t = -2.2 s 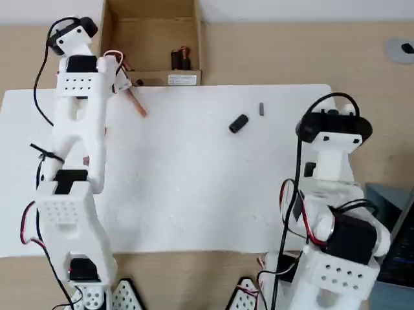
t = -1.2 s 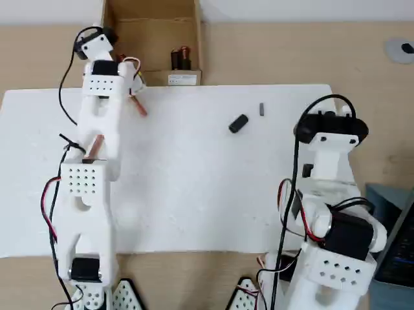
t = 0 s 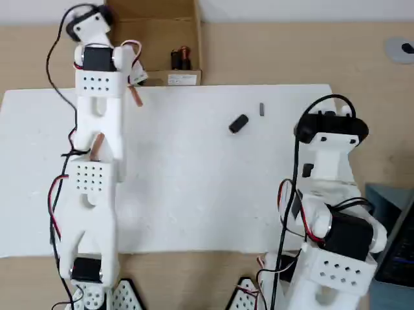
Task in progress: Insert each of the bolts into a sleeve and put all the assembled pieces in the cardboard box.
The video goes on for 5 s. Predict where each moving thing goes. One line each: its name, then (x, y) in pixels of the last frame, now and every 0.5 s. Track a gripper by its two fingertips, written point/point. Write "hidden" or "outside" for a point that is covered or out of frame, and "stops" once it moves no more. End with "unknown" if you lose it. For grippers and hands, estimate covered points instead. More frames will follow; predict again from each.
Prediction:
copper bolt: (131, 88) (146, 63) (142, 19) (107, 21) (109, 87) (111, 152) (121, 156) (142, 158) (152, 162) (155, 168) (156, 174)
black sleeve: hidden hidden hidden hidden hidden hidden (211, 169) (182, 181) (173, 189) stops
left gripper: (125, 82)/(132, 79) (139, 53)/(147, 50) (137, 15)/(148, 14) (99, 8)/(115, 6) (100, 75)/(115, 72) (101, 141)/(115, 138) (111, 146)/(122, 142) (131, 148)/(143, 144) (142, 151)/(153, 148) (143, 159)/(155, 156) (144, 169)/(156, 164)
right gripper: (311, 164)/(325, 164) (311, 164)/(325, 164) (304, 150)/(318, 150) (289, 143)/(303, 143) (270, 149)/(284, 146) (251, 154)/(265, 149) (213, 172)/(226, 164) (177, 188)/(190, 177) (168, 195)/(180, 183) stops

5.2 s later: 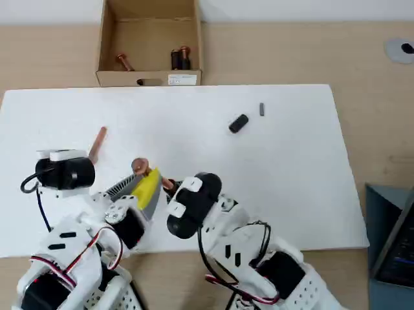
copper bolt: (156, 176) (160, 181) (164, 186) hidden (195, 171) (218, 144) hidden hidden hidden (154, 71) (152, 74)
black sleeve: (173, 190) (175, 190) (176, 191) (182, 190) (196, 174) (219, 149) hidden hidden hidden hidden hidden
left gripper: (144, 172)/(157, 168) (149, 177)/(162, 174) (154, 182)/(168, 181) (142, 170)/(175, 175) (112, 163)/(129, 164) (79, 168)/(84, 167) (79, 167)/(84, 166) (82, 175)/(87, 173) stops
right gripper: (168, 196)/(180, 183) (170, 197)/(182, 184) (172, 197)/(183, 184) (177, 196)/(188, 183) (189, 178)/(202, 169) (210, 151)/(226, 145) (184, 79)/(197, 72) (163, 71)/(173, 62) (157, 77)/(165, 66) (156, 77)/(171, 58) (156, 77)/(179, 58)

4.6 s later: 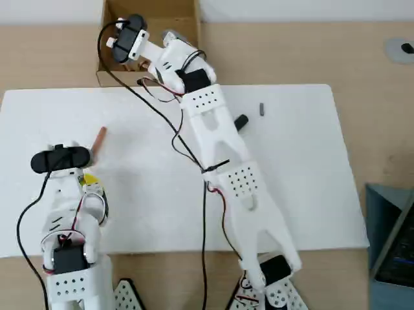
black sleeve: (239, 123) (239, 123) (239, 123) (239, 123) (239, 123) (239, 123) (238, 124) (236, 125) (233, 115) (238, 95) (256, 127)
right gripper: (156, 77)/(172, 57) (156, 77)/(180, 58) (173, 66)/(195, 53) (197, 63)/(217, 57) (219, 88)/(242, 89) (226, 111)/(249, 114) (228, 120)/(247, 121) (230, 123)/(243, 121) (227, 114)/(239, 112) (231, 92)/(245, 92) (254, 129)/(267, 131)

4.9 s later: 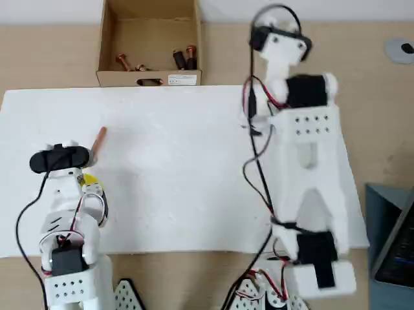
copper bolt: (96, 147) (96, 147) (96, 147) (96, 147) (96, 147) (96, 147) (95, 147) (77, 129) (66, 134) (72, 141) (78, 148)
left gripper: (82, 174)/(87, 173) (73, 173)/(79, 172) (68, 157)/(76, 157) (71, 144)/(85, 142) (78, 147)/(99, 138) (85, 150)/(102, 146) (89, 153)/(98, 153) (75, 136)/(85, 134) (72, 139)/(77, 130) (70, 146)/(76, 134) (67, 154)/(74, 138)
right gripper: (250, 124)/(263, 126) (263, 145)/(277, 148) (269, 164)/(283, 167) (275, 177)/(289, 181) (275, 180)/(290, 185) stops

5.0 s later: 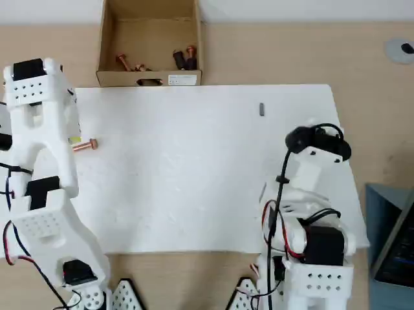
copper bolt: (78, 148) (78, 148) (78, 148) (78, 148) (78, 148) (78, 148) (76, 150) (77, 154) (73, 161) (83, 129) (90, 140)
left gripper: (67, 154)/(74, 138) (61, 144)/(86, 136) (54, 134)/(98, 134) (61, 134)/(89, 147) (68, 134)/(81, 160) (80, 137)/(87, 163) (86, 141)/(90, 154) (87, 144)/(92, 154) (83, 150)/(87, 159) (89, 114)/(97, 119) (87, 127)/(98, 126)
right gripper: (276, 181)/(290, 185) (276, 181)/(290, 185) (276, 181)/(290, 185) (276, 181)/(290, 185) (276, 181)/(290, 185) (276, 181)/(290, 185) (276, 181)/(290, 185) (276, 181)/(290, 185) (278, 180)/(292, 184) (279, 178)/(294, 179) (261, 175)/(277, 173)

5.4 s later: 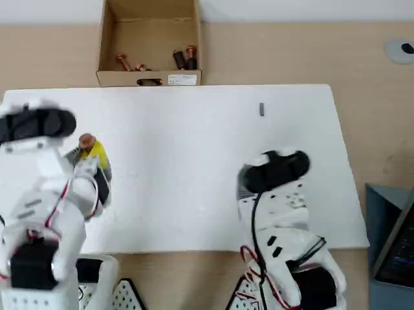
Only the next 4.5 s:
copper bolt: (95, 157) (103, 172) (141, 169) (155, 176) (162, 182) (169, 191) (178, 198) (186, 195) (199, 185) (223, 165)
black sleeve: hidden (204, 180) (177, 198) (177, 198) (178, 199) (179, 200) (181, 201) (188, 196) (193, 192) hidden
left gripper: (84, 146)/(98, 141) (85, 164)/(98, 156) (124, 159)/(138, 152) (136, 163)/(151, 157) (147, 171)/(163, 168) (156, 180)/(173, 180) (159, 185)/(183, 190) (124, 174)/(140, 177) (89, 166)/(95, 164) (88, 176)/(93, 174)
right gripper: (243, 172)/(258, 168) (197, 187)/(211, 176) (171, 205)/(184, 192) (171, 205)/(184, 192) (172, 206)/(185, 193) (173, 206)/(186, 194) (175, 207)/(187, 194) (181, 202)/(194, 190) (192, 192)/(206, 182) (214, 172)/(229, 165)

